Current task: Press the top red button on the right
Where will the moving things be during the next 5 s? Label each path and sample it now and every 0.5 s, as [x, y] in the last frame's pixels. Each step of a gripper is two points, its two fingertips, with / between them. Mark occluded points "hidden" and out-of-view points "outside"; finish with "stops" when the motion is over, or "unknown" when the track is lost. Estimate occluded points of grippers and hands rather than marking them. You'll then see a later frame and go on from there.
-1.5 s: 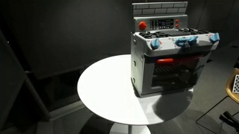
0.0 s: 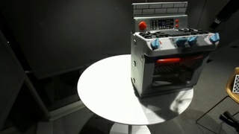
black robot gripper: [212, 28]/[224, 21] [201, 23]/[214, 16] [190, 17]/[203, 11] [186, 18]/[200, 12] [183, 19]/[197, 14] [180, 20]/[194, 16] [181, 21]/[195, 16] [182, 21]/[196, 16] [181, 21]/[195, 16] [179, 21]/[193, 16] [179, 21]/[192, 17]

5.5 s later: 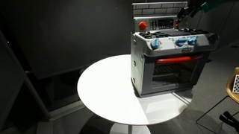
black robot gripper: [178, 21]/[192, 17] [177, 22]/[191, 17] [177, 22]/[191, 17] [177, 22]/[191, 17] [177, 22]/[191, 17] [177, 22]/[191, 17] [178, 22]/[191, 17] [179, 21]/[192, 16] [181, 20]/[195, 16] [184, 19]/[198, 15] [187, 18]/[201, 15]

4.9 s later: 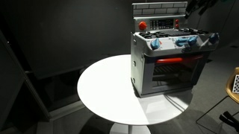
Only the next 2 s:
black robot gripper: [186, 18]/[200, 15] [191, 18]/[205, 16] [199, 17]/[214, 15] [214, 16]/[229, 14] outside

